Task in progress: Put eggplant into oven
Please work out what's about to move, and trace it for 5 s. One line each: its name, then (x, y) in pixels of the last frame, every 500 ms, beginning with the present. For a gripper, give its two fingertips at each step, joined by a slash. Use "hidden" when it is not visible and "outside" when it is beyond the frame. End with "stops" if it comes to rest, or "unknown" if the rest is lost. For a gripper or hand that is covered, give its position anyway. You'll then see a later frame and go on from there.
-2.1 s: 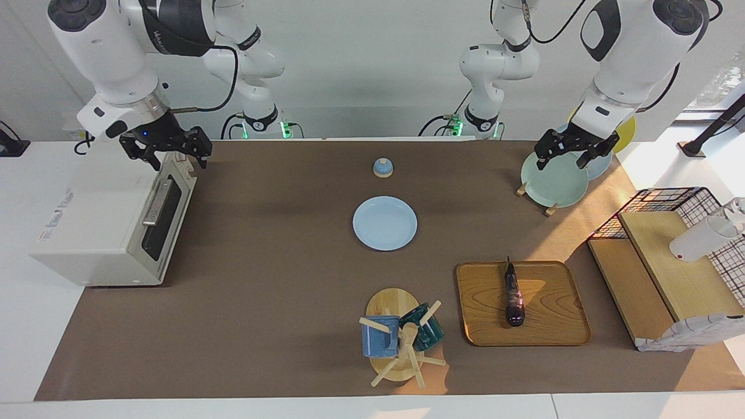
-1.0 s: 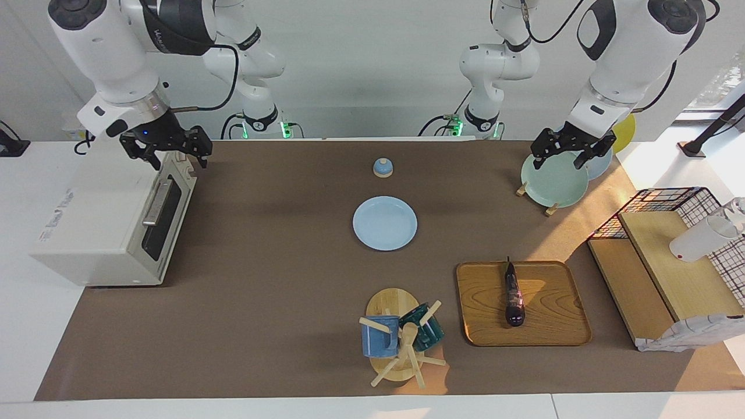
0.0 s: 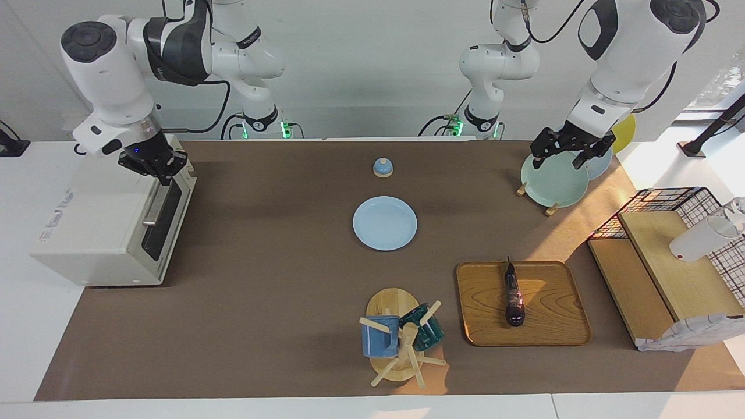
oven door with glass window: (164, 220) (164, 220) (165, 220) (172, 223) (187, 230) (194, 233) (198, 234) stops
robot's left gripper: (539, 166)/(576, 165) (538, 166)/(576, 165) (539, 166)/(576, 165) (540, 165)/(578, 165) (539, 165)/(577, 165) (538, 165)/(576, 165) (539, 165)/(577, 165) (540, 165)/(578, 164) (540, 165)/(578, 164) (540, 165)/(578, 164) (538, 184)/(575, 183)
robot's right gripper: (164, 184)/(164, 184) (154, 192)/(154, 192) (156, 194)/(157, 194) (176, 199)/(176, 199) (225, 224)/(225, 224) (232, 230)/(232, 230) (244, 237)/(244, 237) (277, 228)/(278, 228) (250, 195)/(270, 196) (218, 158)/(258, 160) (201, 157)/(242, 159)

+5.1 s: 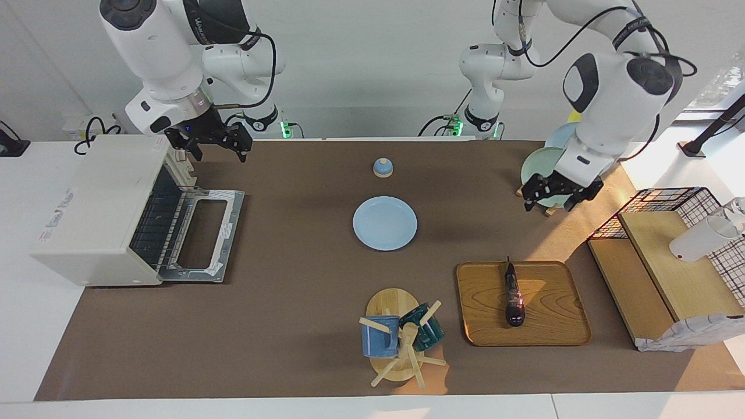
purple eggplant: (513, 297) (513, 297) (513, 297) (513, 297) (482, 271) (441, 238) (401, 205) (387, 212) stops
robot's left gripper: (531, 208)/(567, 207) (510, 282)/(545, 286) (506, 292)/(539, 299) (510, 295)/(529, 299) (506, 286)/(518, 289) (462, 227)/(475, 229) (390, 207)/(401, 207) (381, 215)/(392, 215) (380, 217)/(401, 215) (448, 217)/(480, 214) (510, 185)/(546, 183)
robot's right gripper: (201, 158)/(242, 159) (203, 158)/(244, 159) (207, 157)/(248, 158) (207, 157)/(248, 158) (207, 157)/(248, 158) (207, 157)/(248, 158) (207, 157)/(248, 158) (207, 157)/(248, 158) (207, 157)/(248, 158) (226, 167)/(267, 165) (350, 182)/(387, 178)

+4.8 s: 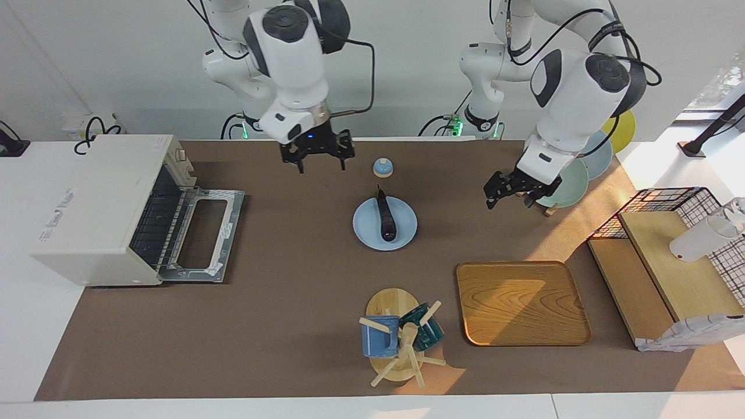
purple eggplant: (387, 218) (387, 218) (387, 218) (387, 218) (385, 217) (373, 215) (328, 228) (215, 221) (156, 228) stops
light blue plate: (385, 222) (385, 222) (385, 222) (385, 222) (384, 222) (374, 219) (333, 228) (224, 218) (166, 226) stops
robot's left gripper: (498, 203)/(532, 201) (510, 172)/(546, 170) (511, 159)/(547, 157) (516, 158)/(553, 156) stops
robot's right gripper: (316, 171)/(354, 168) (395, 208)/(428, 204) (406, 221)/(436, 218) (410, 215)/(425, 213) (410, 215)/(416, 214) (403, 213)/(404, 213) (356, 223)/(357, 223) (259, 207)/(260, 206) (199, 211)/(200, 211) (198, 215)/(199, 215) (200, 216)/(223, 210)

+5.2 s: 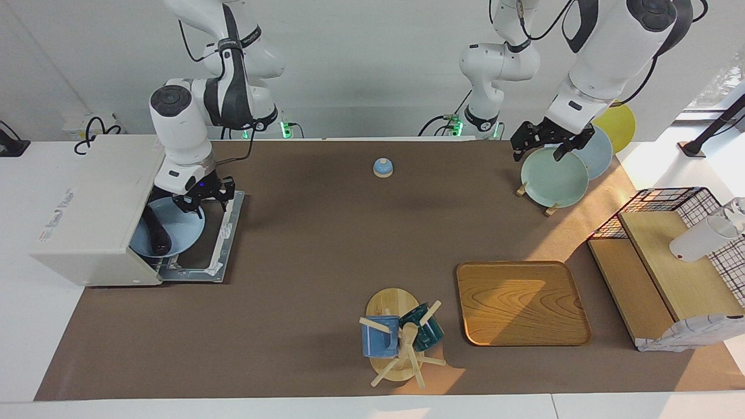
light blue plate: (168, 227) (168, 227) (168, 227) (167, 227) (152, 224) (140, 222) stops
oven door with glass window: (201, 235) (201, 235) (200, 234) (198, 234) (183, 228) (170, 223) (164, 220) stops
robot's right gripper: (224, 219)/(234, 216) (246, 235)/(246, 235) (237, 238)/(238, 238) (235, 235)/(236, 235) (206, 217)/(206, 217) (161, 203)/(161, 203) (166, 191)/(195, 183) (153, 172)/(196, 168) (167, 169)/(210, 165) (160, 172)/(203, 168) (150, 167)/(193, 164)

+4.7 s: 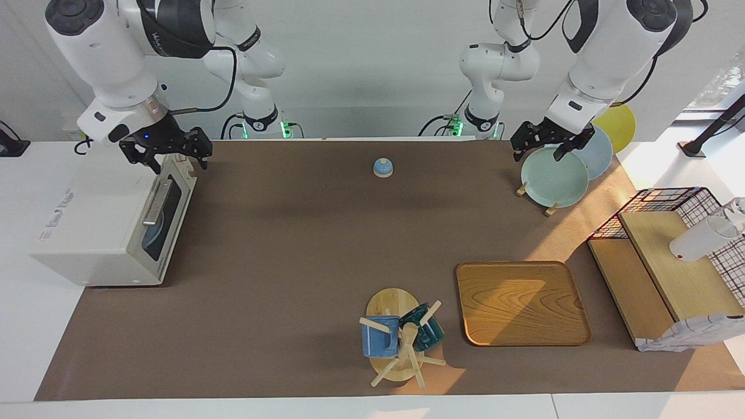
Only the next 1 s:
robot's right gripper: (159, 170)/(203, 166) (143, 167)/(187, 164) (149, 167)/(192, 164)

